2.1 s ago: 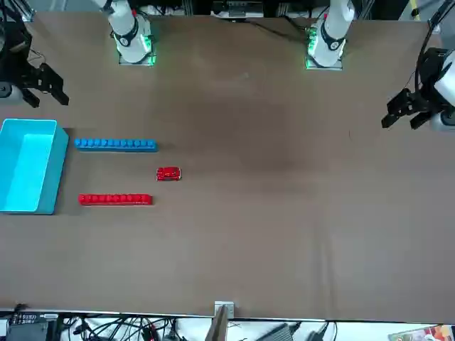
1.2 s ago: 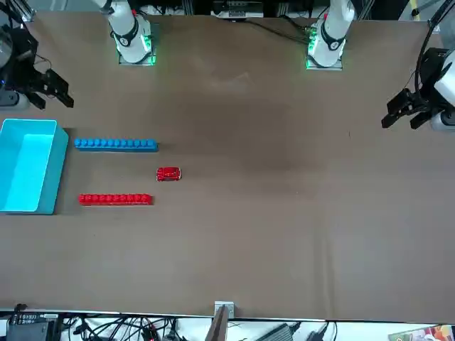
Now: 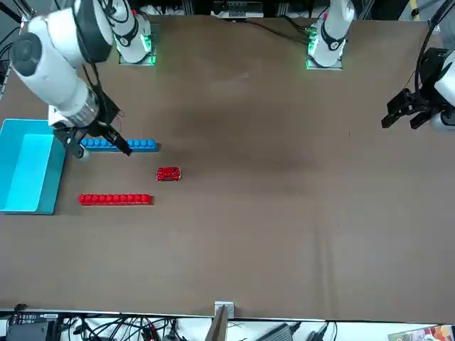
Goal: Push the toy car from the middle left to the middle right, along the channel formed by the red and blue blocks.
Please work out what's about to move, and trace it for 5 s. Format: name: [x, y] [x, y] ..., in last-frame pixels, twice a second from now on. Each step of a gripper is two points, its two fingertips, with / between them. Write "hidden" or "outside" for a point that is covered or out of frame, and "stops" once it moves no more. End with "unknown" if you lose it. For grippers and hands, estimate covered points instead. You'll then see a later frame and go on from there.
left gripper: [116, 144]/[129, 155] [133, 166]/[140, 168] [141, 173]/[145, 179] [149, 173]/[149, 183] [154, 174]/[154, 185] [157, 174]/[157, 186] [159, 173]/[159, 186] [159, 170]/[159, 185] [159, 170]/[159, 183] [161, 170]/[161, 183] [165, 169]/[165, 182]

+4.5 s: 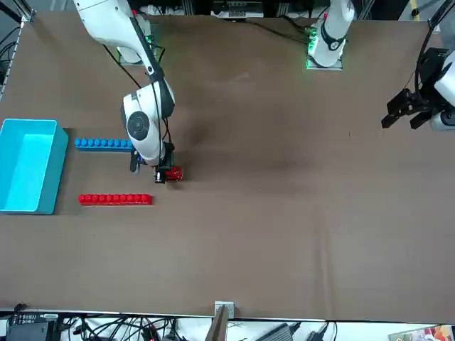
red toy car: [171, 173] [175, 173] [180, 173] [188, 173] [194, 172] [199, 172] [203, 173] [200, 173] [166, 173] [105, 176] [77, 178]
left gripper: [161, 170]/[161, 183] [165, 169]/[165, 182] [171, 169]/[170, 182] [179, 168]/[178, 181] [186, 168]/[185, 180] [191, 168]/[191, 180] [195, 168]/[194, 181] [196, 171]/[196, 184] [194, 178]/[194, 189] [181, 180]/[182, 188] [163, 175]/[167, 181]

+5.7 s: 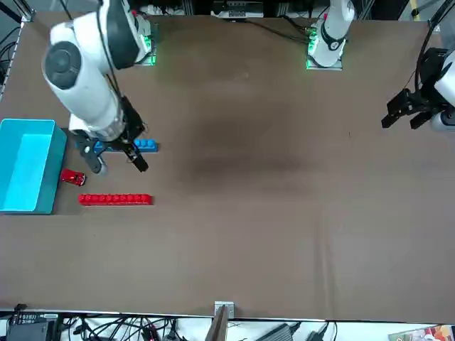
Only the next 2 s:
left gripper: [135, 163]/[144, 170] [95, 143]/[114, 155] [63, 141]/[90, 146] [38, 126]/[68, 127] [28, 114]/[57, 116]

